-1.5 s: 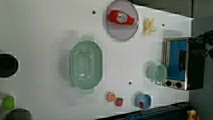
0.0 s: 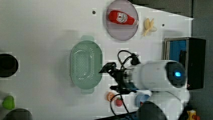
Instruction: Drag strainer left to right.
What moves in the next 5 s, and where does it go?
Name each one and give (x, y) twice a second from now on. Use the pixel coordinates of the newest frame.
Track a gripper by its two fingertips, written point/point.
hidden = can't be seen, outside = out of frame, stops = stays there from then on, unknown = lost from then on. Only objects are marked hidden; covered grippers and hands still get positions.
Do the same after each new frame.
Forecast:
green oval strainer: (87, 65) (87, 65) (87, 65) (92, 67) (100, 67) (111, 65) (123, 63) (133, 63) (140, 63) (145, 64) (145, 64)
black robot gripper: (99, 72)/(110, 88) (91, 69)/(97, 86) (90, 63)/(93, 79) (93, 62)/(95, 77) (102, 63)/(105, 78) (114, 60)/(116, 75) (126, 58)/(126, 72) (136, 57)/(136, 71) (144, 56)/(144, 70) (149, 58)/(151, 71) (157, 57)/(163, 71)

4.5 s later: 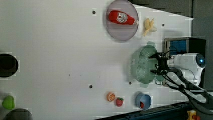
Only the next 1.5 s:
black robot gripper: (148, 58)/(150, 71) (157, 57)/(163, 71) (183, 62)/(189, 76) (190, 72)/(198, 86)

